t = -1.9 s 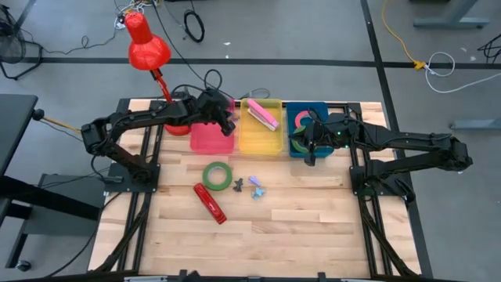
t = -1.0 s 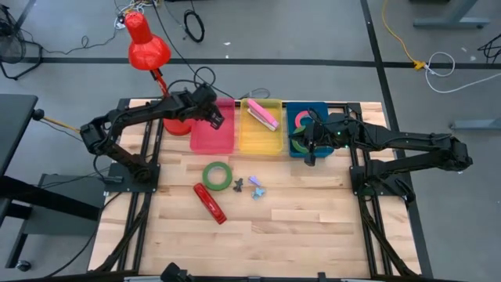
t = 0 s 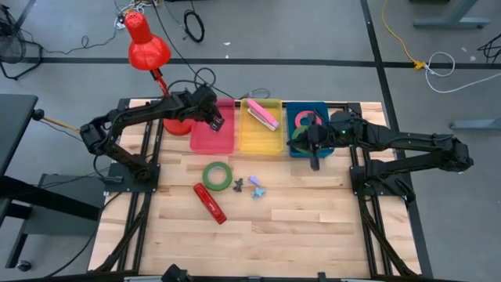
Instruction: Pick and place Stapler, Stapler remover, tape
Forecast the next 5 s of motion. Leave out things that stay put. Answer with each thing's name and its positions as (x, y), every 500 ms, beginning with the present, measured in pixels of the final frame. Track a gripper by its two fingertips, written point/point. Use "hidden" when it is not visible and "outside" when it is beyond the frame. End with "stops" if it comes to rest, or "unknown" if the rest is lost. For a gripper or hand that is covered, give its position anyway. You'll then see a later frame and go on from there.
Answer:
robot's right gripper: (287, 143)/(287, 143) (297, 144)/(297, 144) (300, 146)/(300, 146) (305, 163)/(305, 163) (310, 158)/(310, 158) (311, 163)/(311, 163) (313, 165)/(313, 165) (317, 162)/(317, 162) (319, 163)/(319, 163) (320, 171)/(320, 171) (317, 175)/(317, 175)

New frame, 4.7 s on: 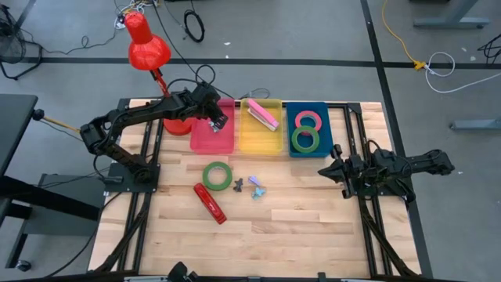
robot's left gripper: (216, 109)/(222, 113) (216, 109)/(222, 113) (216, 109)/(222, 113) (221, 112)/(226, 118) (234, 127)/(238, 134) (244, 163)/(243, 172) (235, 182)/(233, 190) (229, 175)/(230, 183) (227, 171)/(230, 183) (227, 170)/(230, 183) (227, 174)/(228, 188)

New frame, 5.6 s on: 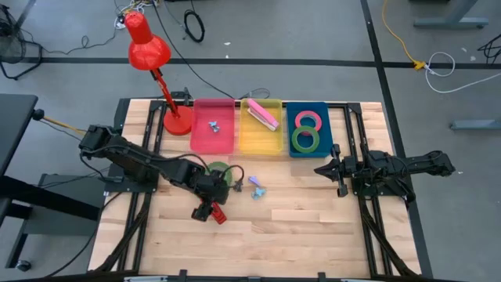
robot's left gripper: (223, 197)/(217, 211) (219, 206)/(210, 219) (220, 202)/(210, 215) stops

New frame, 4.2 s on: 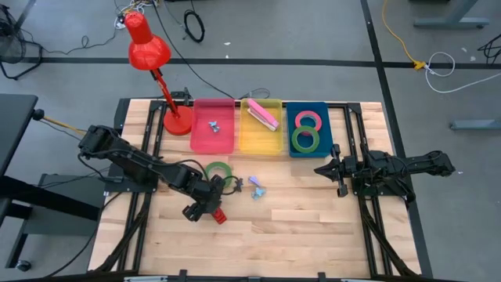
red stapler: (210, 203) (210, 203) (210, 203) (210, 203) (210, 203) (211, 203) (215, 205) (226, 197) (238, 179) (242, 155) (252, 128)
robot's left gripper: (221, 199)/(208, 212) (220, 202)/(208, 214) (220, 202)/(207, 214) (220, 202)/(208, 214) (217, 205)/(210, 211) (217, 206)/(210, 212) (220, 207)/(215, 213) (233, 200)/(228, 207) (243, 178)/(238, 185) (248, 154)/(243, 161) (257, 126)/(253, 134)

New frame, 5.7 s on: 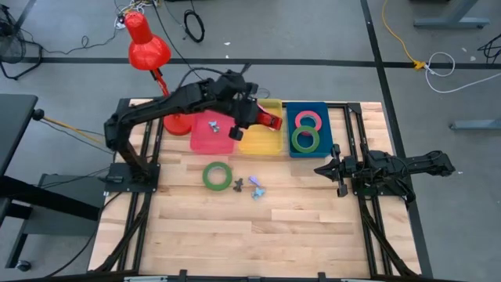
red stapler: (259, 117) (259, 122) (258, 128) stops
robot's left gripper: (265, 114)/(262, 122) (265, 130)/(260, 135) (265, 130)/(260, 135) (264, 126)/(259, 132) (264, 126)/(259, 132) (263, 121)/(256, 130) (267, 118)/(261, 129) (262, 126)/(258, 134) (259, 130)/(258, 133) stops

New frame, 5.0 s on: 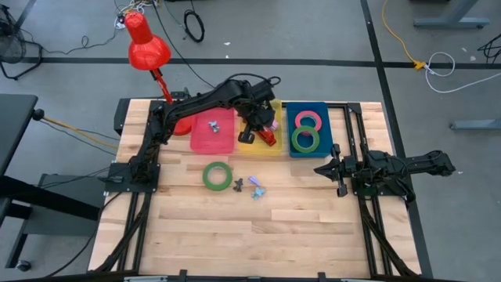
robot's left gripper: (262, 132)/(262, 132) (255, 146)/(255, 146) (242, 154)/(242, 154) (237, 167)/(237, 167) (233, 176)/(233, 176) (223, 177)/(223, 177) (217, 183)/(217, 183) (221, 178)/(218, 187) (220, 178)/(215, 194) (215, 179)/(211, 195) (216, 180)/(212, 195)

